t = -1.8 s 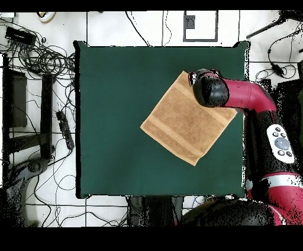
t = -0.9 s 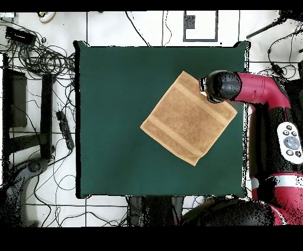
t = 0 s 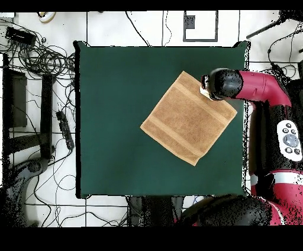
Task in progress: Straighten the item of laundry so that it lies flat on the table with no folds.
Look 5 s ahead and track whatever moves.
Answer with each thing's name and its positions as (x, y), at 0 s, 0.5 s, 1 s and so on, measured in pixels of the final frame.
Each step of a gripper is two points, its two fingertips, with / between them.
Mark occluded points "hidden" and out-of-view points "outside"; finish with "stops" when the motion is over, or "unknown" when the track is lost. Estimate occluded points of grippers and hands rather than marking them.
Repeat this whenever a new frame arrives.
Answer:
gripper: (214, 79)/(214, 79) (211, 81)/(211, 81) (202, 82)/(202, 82) (197, 79)/(197, 79) (197, 76)/(197, 76) (201, 78)/(201, 78) (216, 69)/(216, 69) (211, 73)/(211, 73) (199, 75)/(199, 75) (197, 68)/(197, 68) (197, 72)/(197, 72)

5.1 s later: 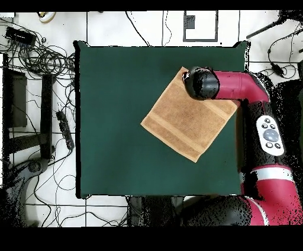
gripper: (197, 72)/(197, 72) (204, 66)/(204, 66) (193, 68)/(193, 68) (182, 78)/(182, 78) (197, 84)/(197, 84) (209, 75)/(209, 75) (195, 73)/(195, 73) (184, 82)/(184, 82) (215, 88)/(215, 88) (219, 80)/(219, 80) (201, 75)/(201, 75)

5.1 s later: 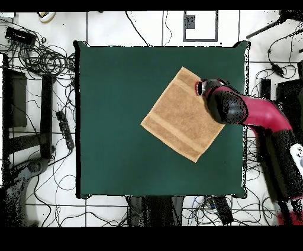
gripper: (206, 79)/(206, 79) (263, 106)/(263, 106) (279, 114)/(279, 114) (235, 92)/(235, 92) (190, 81)/(190, 81) (197, 83)/(197, 83) (257, 97)/(257, 97) (282, 102)/(282, 102) (251, 84)/(251, 84) (266, 127)/(266, 127) (286, 125)/(286, 125)

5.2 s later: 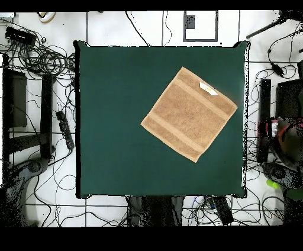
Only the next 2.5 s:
gripper: (283, 122)/(283, 122) (245, 104)/(245, 104) (249, 111)/(249, 111) outside (285, 114)/(285, 114) (263, 107)/(263, 107)

